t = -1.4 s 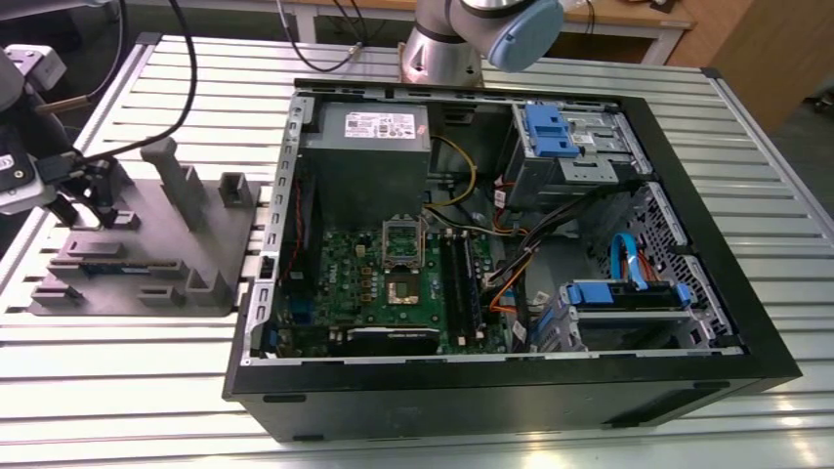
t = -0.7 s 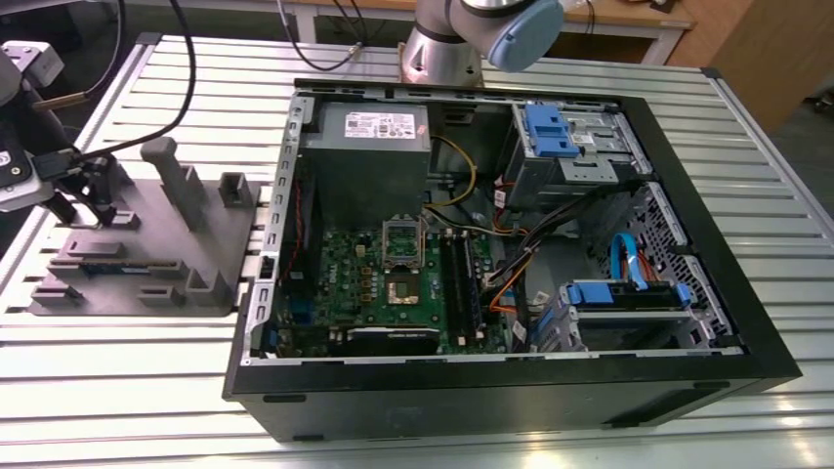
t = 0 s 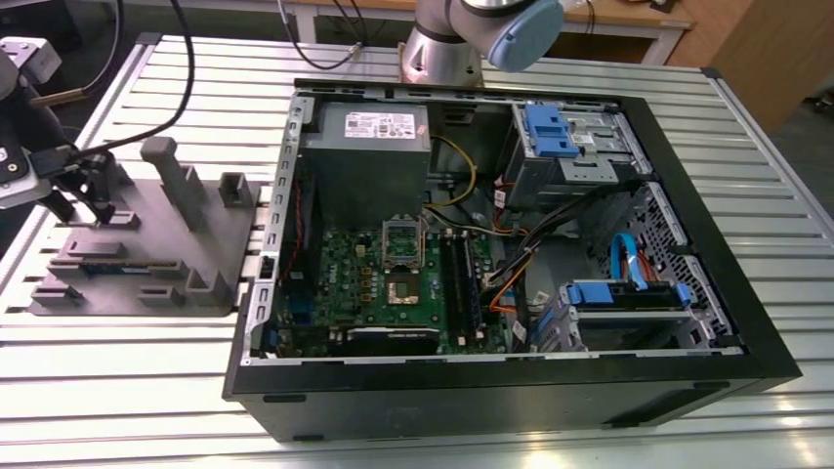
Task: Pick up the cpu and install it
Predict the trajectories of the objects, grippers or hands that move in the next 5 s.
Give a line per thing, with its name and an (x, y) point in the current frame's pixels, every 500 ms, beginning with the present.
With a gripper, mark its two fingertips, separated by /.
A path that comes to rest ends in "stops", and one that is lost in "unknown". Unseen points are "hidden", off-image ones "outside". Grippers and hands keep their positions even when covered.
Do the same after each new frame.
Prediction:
gripper: (113, 225)/(80, 224) (112, 223)/(79, 223) (110, 221)/(78, 221) (109, 220)/(76, 220) (107, 218)/(74, 218) (107, 217)/(74, 217) (106, 216)/(73, 216) stops

